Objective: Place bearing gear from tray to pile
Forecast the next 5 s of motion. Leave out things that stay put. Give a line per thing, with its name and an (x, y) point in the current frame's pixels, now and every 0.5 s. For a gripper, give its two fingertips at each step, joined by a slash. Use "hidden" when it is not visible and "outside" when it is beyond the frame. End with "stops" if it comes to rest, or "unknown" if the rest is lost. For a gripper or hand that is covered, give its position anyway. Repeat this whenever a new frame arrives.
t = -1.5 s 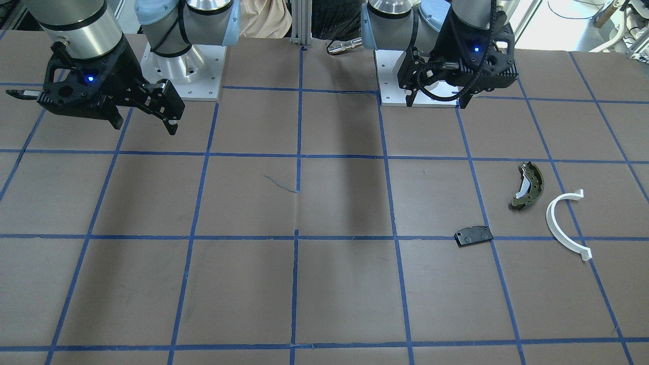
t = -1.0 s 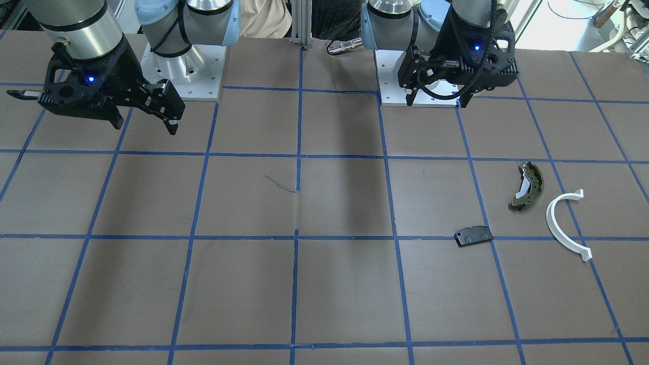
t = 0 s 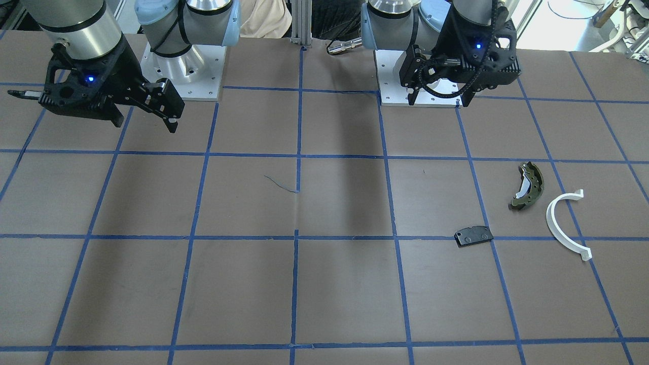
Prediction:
robot's right gripper: (173, 129)/(124, 123) (167, 131)/(118, 125) (97, 144)/(50, 130) (34, 155)/outside outside outside outside outside outside outside outside

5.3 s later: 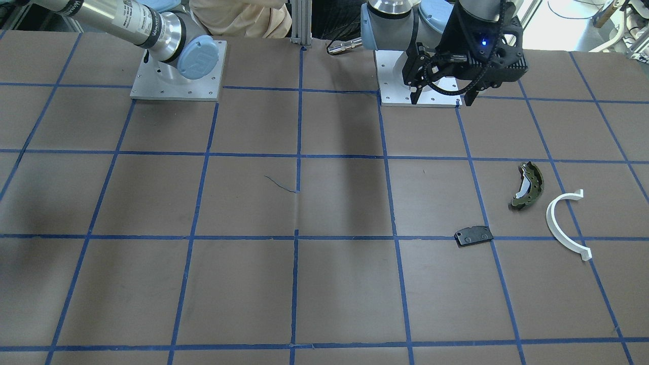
robot's right gripper: outside outside outside outside outside (67, 217)/(55, 219) (181, 213)/(170, 213) (253, 211)/(244, 210) (306, 208)/(297, 207) (322, 204)/(313, 203) (327, 206)/(296, 202)

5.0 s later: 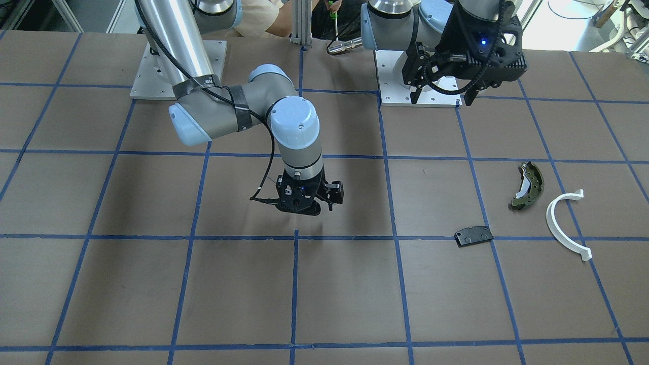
robot's left gripper: (463, 104)/(414, 103) (456, 109)/(409, 108) (434, 159)/(393, 159) (400, 184)/(364, 186) (353, 194)/(319, 196) (339, 203)/(306, 205) (333, 206)/(310, 208) (324, 208)/(318, 209) (346, 213)/(341, 213) (417, 205)/(412, 205) (475, 200)/(470, 200)
robot's right gripper: (327, 206)/(298, 203) (280, 204)/(242, 200) (182, 203)/(140, 203) (94, 197)/(48, 207) (27, 179)/outside outside outside outside outside outside outside

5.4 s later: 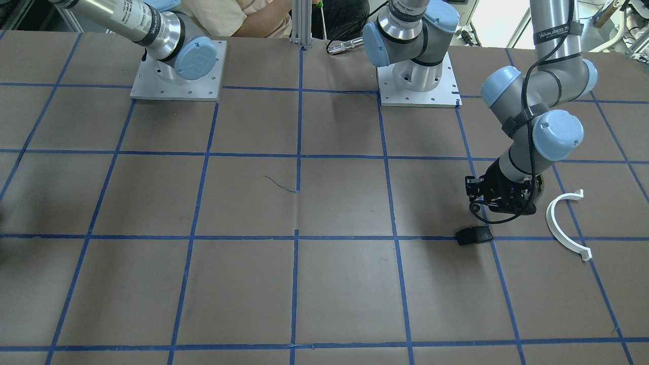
robot's left gripper: (481, 199)/(473, 198) (496, 199)/(463, 196) (491, 195)/(453, 196) (476, 145)/(431, 146) (474, 119)/(426, 118) (469, 128)/(421, 126) stops
robot's right gripper: outside outside outside outside outside (67, 202)/(56, 209) (175, 199)/(164, 202) (263, 205)/(253, 206) (313, 204)/(303, 204) (323, 200)/(313, 201) (323, 200)/(287, 200)

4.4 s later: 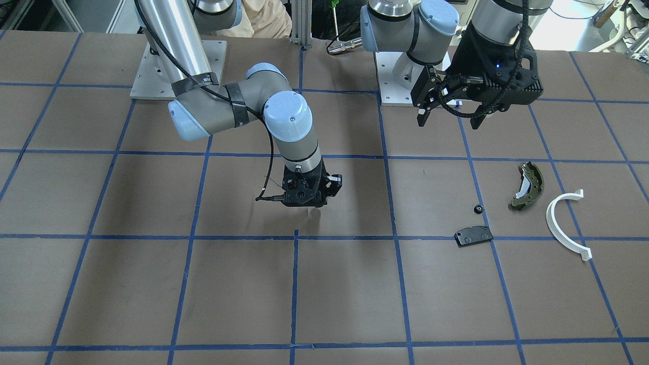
robot's left gripper: (469, 128)/(421, 126) (470, 129)/(421, 127) (471, 129)/(422, 127) (466, 136)/(418, 135) (404, 159)/(361, 160) (349, 175)/(313, 177) (337, 198)/(303, 200) (336, 211)/(303, 214) (327, 214)/(311, 215) (323, 213)/(315, 214) (363, 204)/(354, 205)
robot's right gripper: (323, 201)/(313, 201) (327, 200)/(292, 200) (273, 193)/(233, 194) (202, 169)/(158, 169) (177, 142)/(129, 141) (168, 140)/(118, 136) (164, 140)/(114, 136) (163, 140)/(113, 136) (164, 139)/(114, 134) (169, 133)/(118, 129) (181, 127)/(131, 125)

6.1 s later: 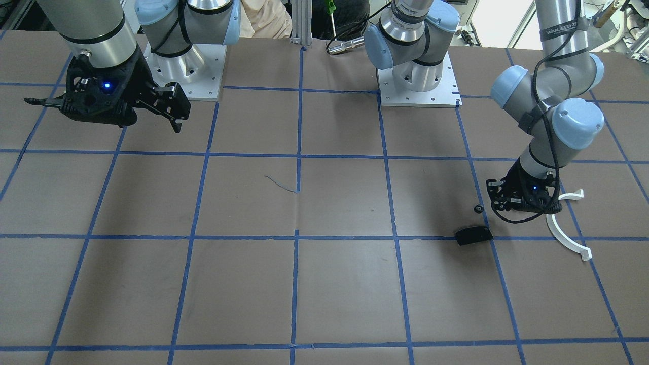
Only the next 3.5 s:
robot's left gripper: (507, 207)/(498, 206) (506, 207)/(497, 205) (511, 208)/(487, 205) (523, 204)/(486, 200) (491, 171)/(445, 171) (450, 149)/(402, 148) (448, 145)/(400, 144) (449, 144)/(400, 143)

